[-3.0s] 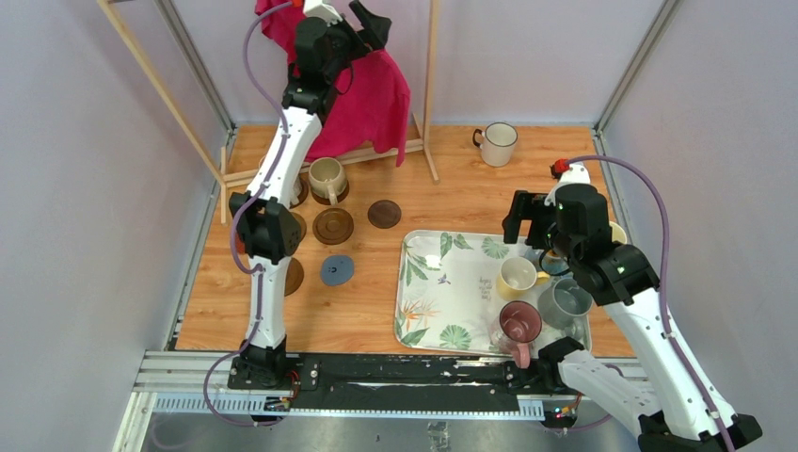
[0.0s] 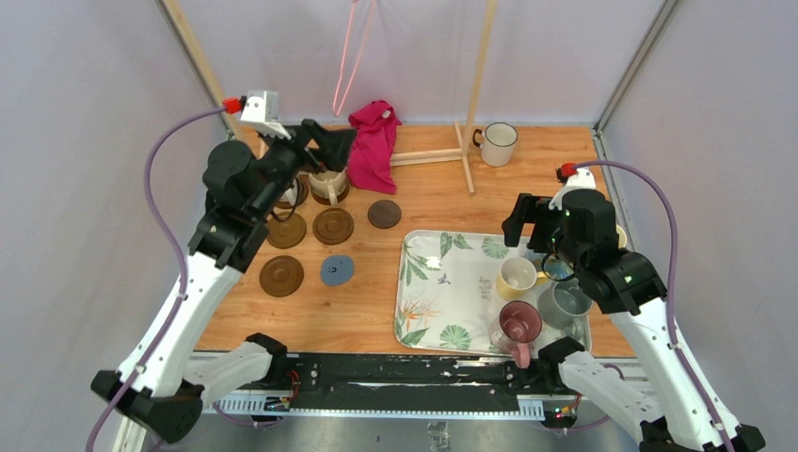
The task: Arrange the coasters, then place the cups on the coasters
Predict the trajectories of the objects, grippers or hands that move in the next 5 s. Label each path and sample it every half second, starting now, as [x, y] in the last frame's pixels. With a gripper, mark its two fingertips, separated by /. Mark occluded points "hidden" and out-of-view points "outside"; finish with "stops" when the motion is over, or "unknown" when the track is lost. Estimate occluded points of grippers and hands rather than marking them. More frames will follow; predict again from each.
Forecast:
pink mug: [519, 327] [519, 327] [519, 327] [519, 327] [519, 327] [520, 328] [523, 328] [521, 326] [507, 321] [474, 295] [445, 266]
robot's left gripper: [319, 125]/[355, 129] [340, 206]/[372, 214] [402, 266]/[431, 286] [439, 278]/[468, 303] [441, 278]/[468, 304] [435, 276]/[463, 301] [429, 274]/[458, 299] [428, 276]/[456, 301] [427, 276]/[455, 301] [410, 272]/[439, 295] [392, 267]/[424, 286]
robot's right gripper: [505, 223]/[544, 224] [504, 220]/[543, 222] [507, 216]/[546, 220] [514, 234]/[553, 241] [503, 294]/[542, 302] [500, 323]/[540, 331] [509, 323]/[553, 328] [513, 325]/[557, 331] [490, 322]/[528, 332] [444, 301]/[478, 313] [408, 257]/[437, 275]

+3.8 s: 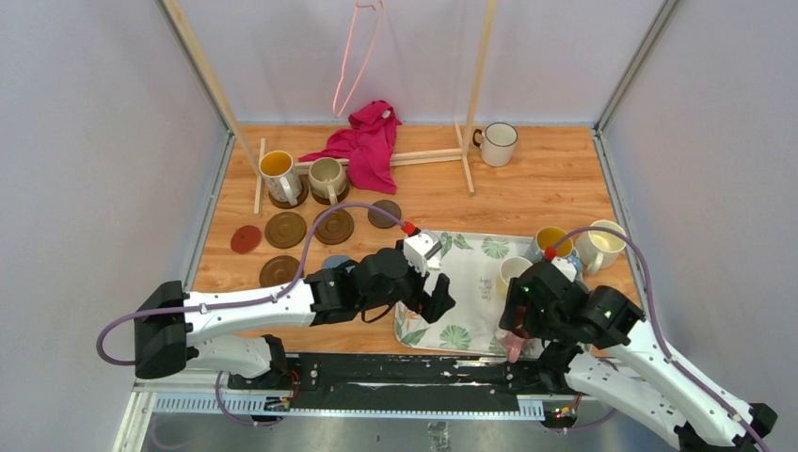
pink mug: [519, 326] [489, 310] [454, 275] [433, 254] [434, 246] [434, 246] [431, 243] [414, 231] [347, 226] [281, 221] [236, 220]
robot's left gripper: [427, 276]/[455, 301] [421, 276]/[449, 301] [397, 269]/[427, 290] [392, 268]/[425, 285] [405, 261]/[434, 275] [421, 262]/[434, 268] [422, 263]/[428, 266] [394, 240]/[401, 242] [315, 233]/[322, 232] [275, 232]/[281, 229] [248, 233]/[254, 229]
robot's right gripper: [502, 323]/[541, 333] [464, 311]/[500, 321] [421, 277]/[451, 293] [414, 252]/[444, 267] [472, 230]/[506, 242] [496, 217]/[536, 224] [497, 216]/[540, 220] [491, 214]/[535, 216] [480, 212]/[522, 212] [477, 212]/[516, 211] [475, 216]/[513, 214]

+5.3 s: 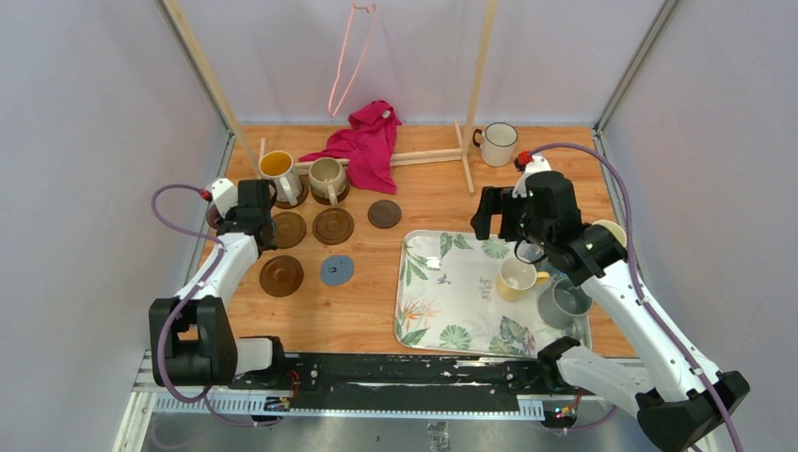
small yellow mug: [517, 278] [517, 278] [517, 278] [517, 278] [517, 278] [516, 279] [511, 281] [504, 283] [500, 283] stops
robot's left gripper: [239, 234]/[244, 229] [242, 231]/[246, 227] [239, 235]/[250, 225] [229, 232]/[256, 206] [273, 221]/[306, 204] [331, 225]/[366, 221] [337, 226]/[372, 223] [338, 226]/[373, 224] [339, 223]/[374, 221] [340, 223]/[375, 222] [346, 226]/[380, 227]
robot's right gripper: [473, 220]/[511, 217] [472, 222]/[509, 218] [470, 223]/[507, 219] [469, 223]/[506, 219] [481, 231]/[519, 232] [499, 249]/[538, 256] [501, 255]/[535, 267] [494, 263]/[526, 275] [474, 287]/[507, 296] [500, 265]/[537, 275] [484, 276]/[519, 284]

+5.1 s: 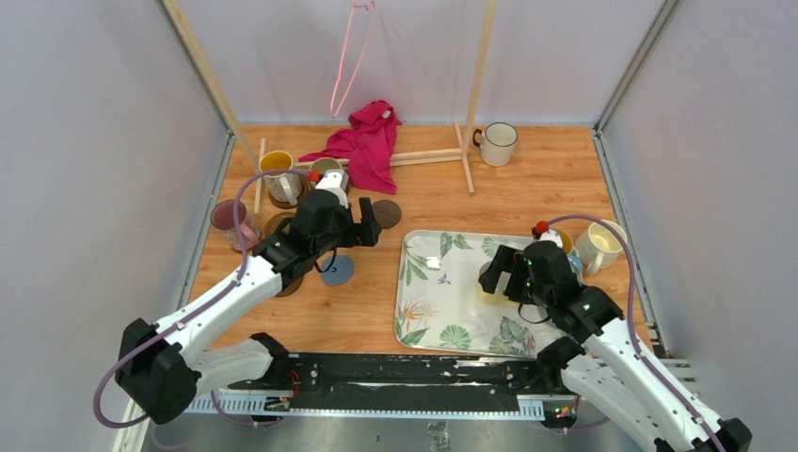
small yellow mug: [495, 283] hidden [458, 260] [439, 251] [440, 246] [443, 241] [441, 242] [440, 242] [438, 241] [401, 224] [323, 221]
robot's left gripper: [346, 226]/[380, 227] [355, 230]/[389, 234] [354, 232]/[388, 236] [346, 235]/[380, 239] [369, 261]/[404, 268] [410, 262]/[449, 268] [425, 261]/[457, 262] [431, 257]/[439, 257] [431, 256]/[433, 256] [408, 243]/[410, 243] [344, 237]/[346, 237]
robot's right gripper: [481, 277]/[515, 285] [448, 297]/[483, 301] [436, 266]/[471, 272] [414, 253]/[448, 260] [443, 244]/[479, 252] [493, 234]/[534, 241] [502, 237]/[544, 243] [500, 237]/[543, 242] [499, 237]/[541, 242] [495, 235]/[537, 241] [492, 235]/[533, 240]

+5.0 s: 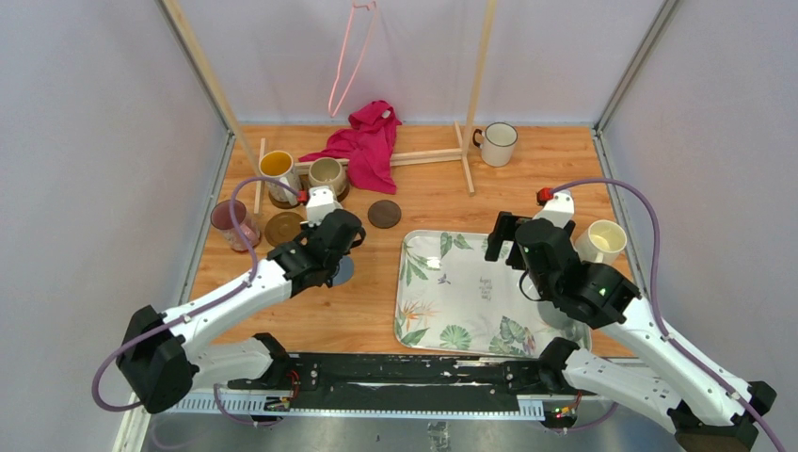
small yellow mug: [317, 221] hidden hidden hidden hidden hidden hidden [278, 215] stops
blue mug with orange interior: hidden hidden [555, 252] [555, 252] [555, 252] [555, 252] [555, 252] hidden [546, 253] [541, 252] [530, 252]
robot's left gripper: [331, 237]/[332, 236] [294, 229]/[296, 229] [284, 226]/[286, 225] [286, 227]/[288, 226] [281, 229]/[291, 223] [271, 226]/[303, 209] [308, 221]/[344, 215] [352, 224]/[388, 231] [359, 229]/[393, 238] stops
robot's right gripper: [491, 235]/[533, 240] [487, 235]/[528, 238] [484, 237]/[525, 237] [483, 238]/[524, 238] [481, 239]/[522, 238] [479, 240]/[520, 239] [484, 246]/[524, 250] [534, 235]/[569, 257] [558, 232]/[583, 262] [543, 222]/[565, 249] [523, 227]/[547, 251]

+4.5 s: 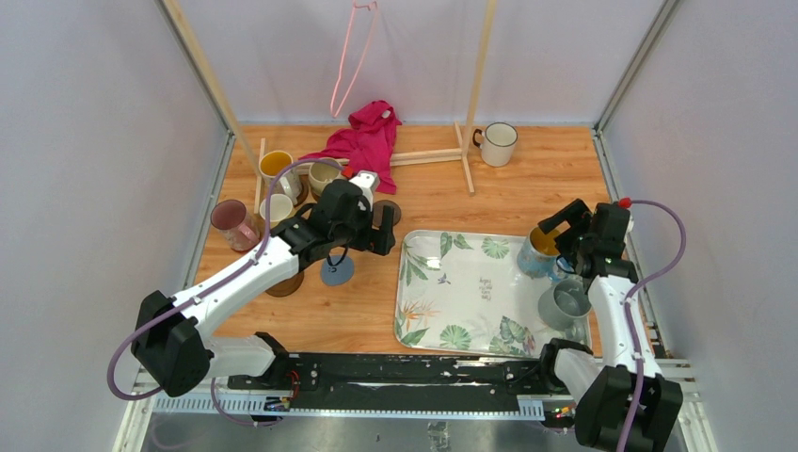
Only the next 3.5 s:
blue mug with orange interior: [541, 252] [529, 252] [524, 252] hidden [503, 257] [508, 255] [510, 254] [503, 253]
robot's left gripper: [361, 232]/[395, 241] [360, 233]/[394, 242] [360, 233]/[394, 241] [367, 234]/[400, 242] [409, 237]/[437, 252] [469, 234]/[486, 259] [497, 251]/[505, 265] [494, 261]/[497, 266]
robot's right gripper: [541, 222]/[563, 249] [521, 228]/[545, 251] [481, 244]/[510, 259] [440, 247]/[472, 256] [472, 222]/[508, 233] [509, 224]/[548, 236] [514, 228]/[554, 240] [516, 228]/[555, 240]

